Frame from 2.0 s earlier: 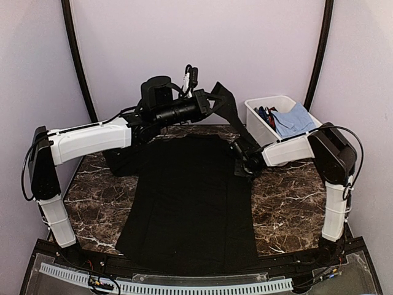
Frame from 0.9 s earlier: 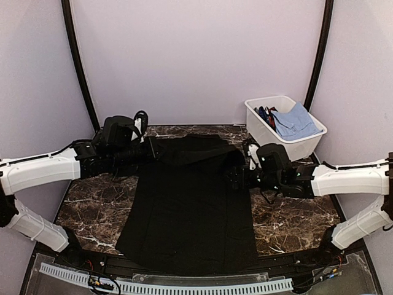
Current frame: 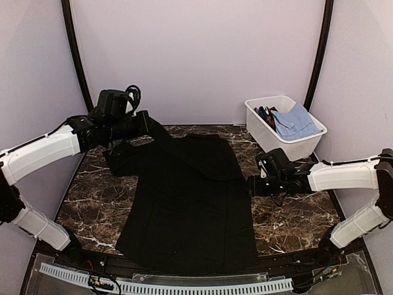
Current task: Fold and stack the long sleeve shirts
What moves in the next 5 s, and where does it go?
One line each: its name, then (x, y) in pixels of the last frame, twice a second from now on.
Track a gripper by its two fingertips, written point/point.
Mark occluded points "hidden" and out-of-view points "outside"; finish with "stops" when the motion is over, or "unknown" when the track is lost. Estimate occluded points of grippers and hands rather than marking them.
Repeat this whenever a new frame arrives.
black long sleeve shirt: (185, 202) (186, 200) (186, 200) (186, 199) (186, 196) (186, 193) (182, 192) (179, 194) stops
robot's left gripper: (152, 124)/(153, 123) (165, 109)/(165, 109) (169, 107)/(170, 107) (175, 101)/(175, 101) (184, 87)/(185, 87) (180, 71)/(181, 71) (166, 76)/(167, 76) (156, 87)/(156, 87) (152, 103)/(153, 103) (147, 103)/(147, 103) (140, 106)/(140, 106)
robot's right gripper: (244, 188)/(257, 189) (250, 232)/(262, 232) (254, 260)/(265, 259) (252, 261)/(252, 261) (271, 244)/(271, 244) (254, 243)/(254, 243) (222, 244)/(222, 244) (208, 250)/(208, 250) (202, 243)/(212, 240) (224, 184)/(232, 185) (210, 202)/(219, 201)

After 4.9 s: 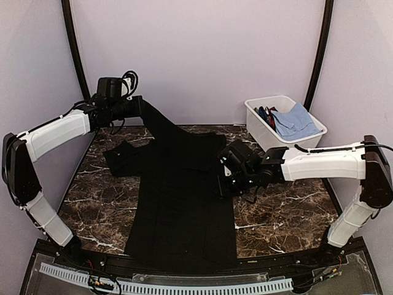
robot's left gripper: (143, 104)/(143, 104) (130, 112)/(130, 112) (119, 124)/(119, 124) (117, 130)/(117, 130) (114, 142)/(115, 141) (126, 163)/(127, 163) (159, 178)/(160, 178) (172, 191)/(172, 191) (148, 153)/(148, 153) (172, 170)/(172, 170) (200, 193)/(201, 193)
robot's right gripper: (213, 192)/(221, 192) (216, 204)/(225, 203) (225, 184)/(234, 184) (221, 166)/(229, 167) (215, 154)/(222, 155) (218, 162)/(224, 162) (213, 149)/(220, 149) (206, 156)/(213, 155) (216, 164)/(223, 163) (214, 152)/(222, 151) (225, 161)/(236, 161)

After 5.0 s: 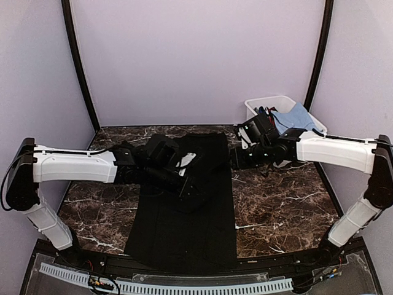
robot's left gripper: (203, 195)/(203, 195) (214, 226)/(217, 228) (207, 210)/(218, 215) (180, 166)/(194, 164) (183, 155)/(195, 154) (188, 157)/(199, 157) (192, 158)/(198, 158) (195, 158)/(195, 158) (194, 157)/(195, 157) (194, 150)/(194, 150) (186, 150)/(186, 150)
robot's right gripper: (227, 163)/(238, 163) (234, 205)/(247, 204) (233, 220)/(243, 218) (231, 232)/(240, 229) (226, 232)/(235, 230) (224, 230)/(233, 229) (225, 232)/(234, 231) (227, 234)/(231, 233) (229, 235)/(229, 235) stops

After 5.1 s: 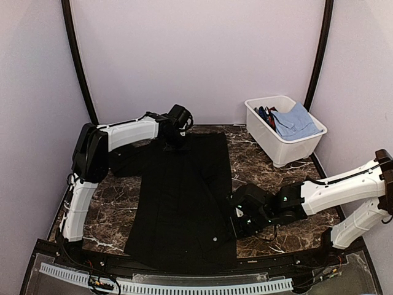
robot's left gripper: (185, 150)/(186, 150) (185, 140)/(185, 140) (178, 145)/(189, 145) (161, 162)/(174, 160) (158, 187)/(171, 181) (174, 178)/(188, 173) (178, 167)/(182, 165) (175, 161)/(176, 161) (172, 163)/(173, 163) (169, 179)/(175, 178) (170, 177)/(177, 175)
robot's right gripper: (226, 235)/(226, 235) (215, 223)/(215, 223) (216, 208)/(216, 208) (208, 181)/(208, 181) (187, 124)/(187, 124) (187, 101)/(187, 101) (188, 103)/(188, 103) (204, 115)/(204, 115) (211, 131)/(211, 131) (226, 199)/(226, 199) (227, 203)/(227, 203)

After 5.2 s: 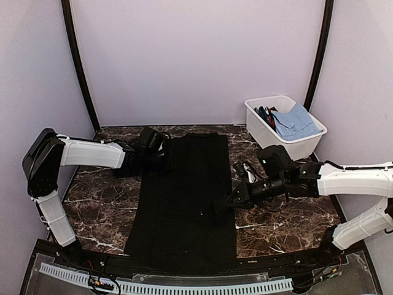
robot's left gripper: (172, 169)/(179, 167) (176, 177)/(182, 175) (175, 180)/(181, 178) (177, 181)/(182, 180) (177, 180)/(181, 179) (173, 184)/(178, 183) (174, 184)/(178, 183) (174, 185)/(178, 184) (174, 183)/(178, 182) (172, 182)/(177, 181) (186, 160)/(191, 159)
robot's right gripper: (224, 205)/(224, 205) (227, 228)/(227, 228) (221, 226)/(221, 226) (233, 238)/(236, 239) (218, 222)/(227, 221) (206, 244)/(214, 240) (206, 249)/(214, 244) (209, 247)/(210, 247) (201, 246)/(201, 246) (193, 253)/(198, 251) (220, 197)/(228, 198)

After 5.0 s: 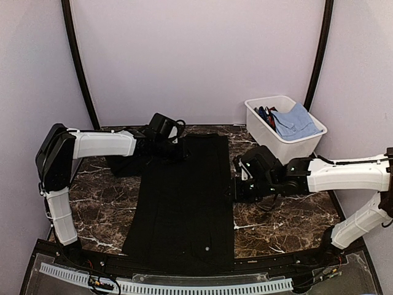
black long sleeve shirt: (178, 202) (178, 202) (178, 202) (178, 201) (178, 201) (182, 201) (187, 202) (191, 202) stops
robot's left gripper: (189, 158)/(193, 157) (211, 154)/(215, 153) (207, 151)/(212, 149) (205, 145)/(213, 143) (178, 143)/(188, 141) (166, 181)/(176, 179) (183, 186)/(193, 185) (177, 180)/(187, 178) (128, 153)/(137, 149) (115, 154)/(123, 150) (112, 153)/(120, 149)
robot's right gripper: (222, 195)/(229, 196) (223, 186)/(228, 187) (229, 199)/(235, 200) (223, 203)/(229, 204) (208, 199)/(213, 200) (214, 208)/(219, 208) (231, 207)/(236, 208) (239, 208)/(244, 208) (236, 197)/(242, 198) stops

